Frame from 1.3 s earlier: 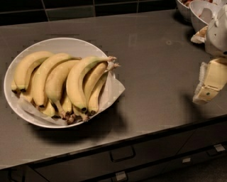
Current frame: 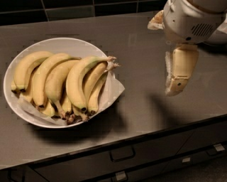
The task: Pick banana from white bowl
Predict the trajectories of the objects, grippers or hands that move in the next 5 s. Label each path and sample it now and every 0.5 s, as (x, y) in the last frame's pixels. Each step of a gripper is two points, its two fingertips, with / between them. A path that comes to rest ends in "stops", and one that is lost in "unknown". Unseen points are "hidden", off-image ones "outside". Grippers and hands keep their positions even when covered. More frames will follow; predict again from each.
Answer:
robot gripper: (168, 95)/(148, 27) (164, 93)/(145, 24) (150, 89)/(125, 26) (123, 83)/(95, 35) (110, 80)/(82, 36) (100, 82)/(74, 39) (92, 81)/(65, 39) (92, 78)/(69, 41) (98, 74)/(81, 45) (99, 75)/(82, 49) (94, 74)/(78, 51)

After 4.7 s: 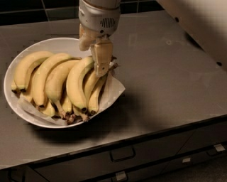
yellow banana with green neck: (80, 79) (79, 78) (76, 76) (72, 74) (72, 74) (74, 73) (75, 76) (75, 77) (74, 76) (76, 71) (78, 65)
yellow banana with brown marks: (58, 83) (57, 83) (56, 80) (53, 77) (54, 76) (55, 77) (56, 79) (57, 81) stops
robot gripper: (100, 75)/(83, 50) (91, 73)/(75, 51) (86, 71)/(72, 52) (83, 69)/(71, 54) (83, 68)/(73, 55) (85, 67)/(76, 57) (86, 68)/(79, 59) (87, 69)/(80, 60) (86, 68)/(78, 59) (88, 62)/(80, 52) (90, 56)/(82, 46)

